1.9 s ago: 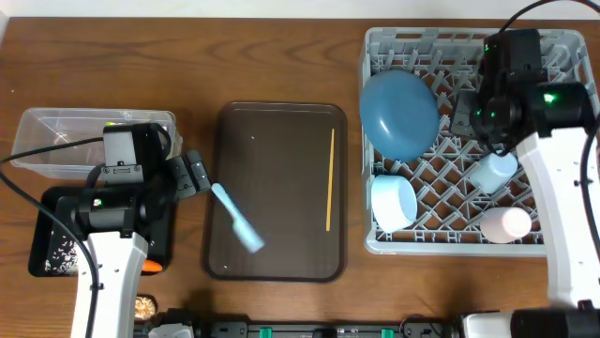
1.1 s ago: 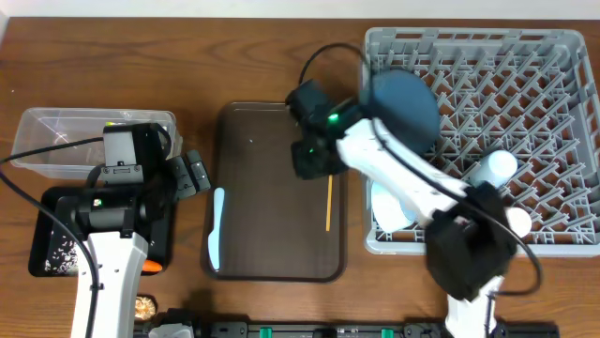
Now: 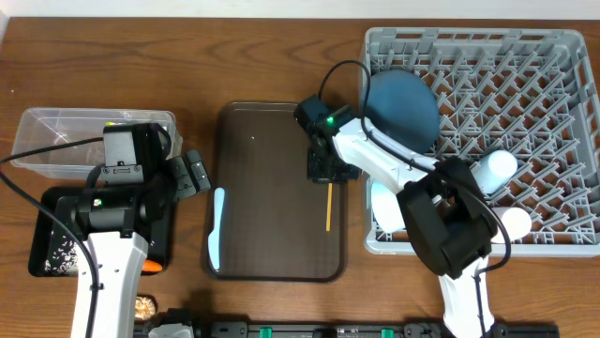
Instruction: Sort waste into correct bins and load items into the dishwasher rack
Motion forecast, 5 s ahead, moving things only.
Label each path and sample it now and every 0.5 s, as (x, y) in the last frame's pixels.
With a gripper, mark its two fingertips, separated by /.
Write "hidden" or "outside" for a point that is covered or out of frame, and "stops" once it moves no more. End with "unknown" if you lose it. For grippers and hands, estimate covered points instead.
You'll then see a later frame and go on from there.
wooden chopstick: (330, 179) (327, 179) (355, 148) (440, 139) (470, 139) (462, 145) (454, 151) stops
light blue plastic knife: (216, 230) (216, 230) (216, 230) (216, 230) (216, 230) (216, 230) (216, 230) (231, 229) (250, 228) (269, 227) (277, 226)
robot's right gripper: (325, 179)/(331, 180) (326, 177)/(326, 177) (366, 135)/(366, 135) (477, 121)/(477, 121) (454, 124)/(484, 126) (323, 131)/(323, 131) (234, 171)/(234, 171) (216, 207)/(216, 207) (214, 223)/(214, 223) (249, 205)/(249, 206) (264, 172)/(277, 168)

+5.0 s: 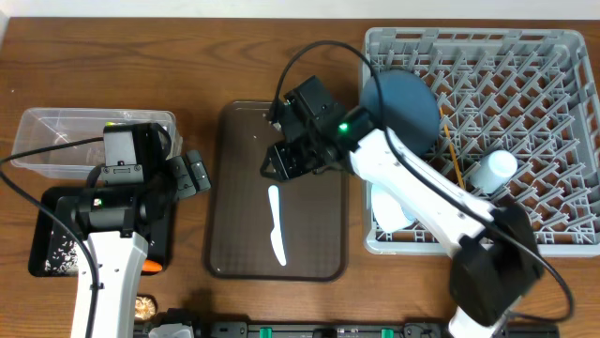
light blue plastic knife: (277, 226) (277, 226) (278, 227) (284, 223) (289, 220) (295, 217) (299, 209) (303, 198) (324, 166) (360, 141) (436, 142)
robot's right gripper: (264, 172)/(277, 168) (262, 216)/(282, 210) (275, 216)/(284, 214) (279, 214)/(279, 214) (281, 196)/(281, 196) (290, 209)/(303, 204) (296, 206)/(297, 206) (297, 188)/(297, 188) (307, 161)/(307, 161) (361, 126)/(361, 126) (449, 125)/(449, 125)

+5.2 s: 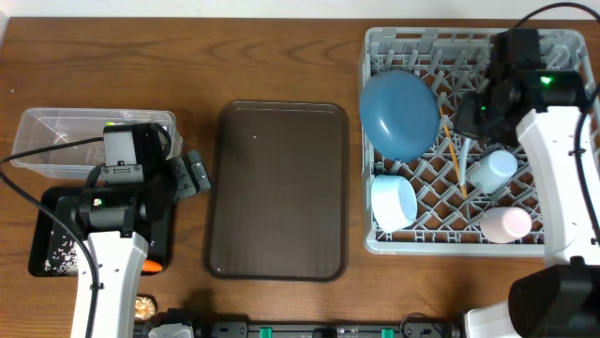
light blue plastic knife: (466, 143) (486, 153) (469, 172) (457, 188) (461, 189) stops
robot's left gripper: (156, 181)/(203, 166) (156, 181)/(203, 166) (156, 181)/(203, 166) (156, 181)/(203, 166) (156, 181)/(203, 166) (156, 182)/(203, 166) (156, 181)/(203, 166) (156, 181)/(203, 166) (156, 181)/(203, 166) (156, 182)/(203, 166) (131, 198)/(181, 181)
robot's right gripper: (473, 129)/(473, 129) (491, 138)/(491, 138) (479, 129)/(484, 129) (433, 118)/(452, 118) (377, 118)/(428, 94) (435, 172)/(500, 146) (441, 186)/(499, 176) (438, 193)/(494, 186) (432, 195)/(484, 189) stops

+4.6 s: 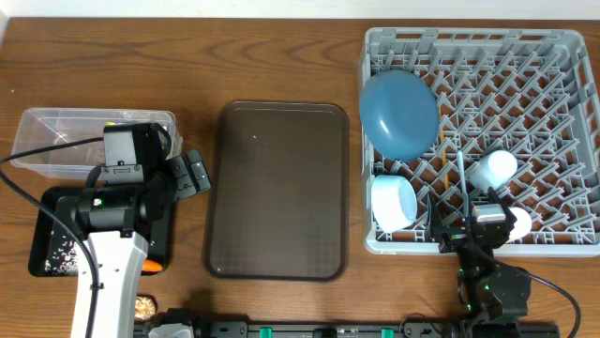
robot's left gripper: (156, 181)/(203, 166) (126, 195)/(177, 177) (106, 170)/(167, 161) (130, 193)/(186, 188) (141, 195)/(193, 190) stops

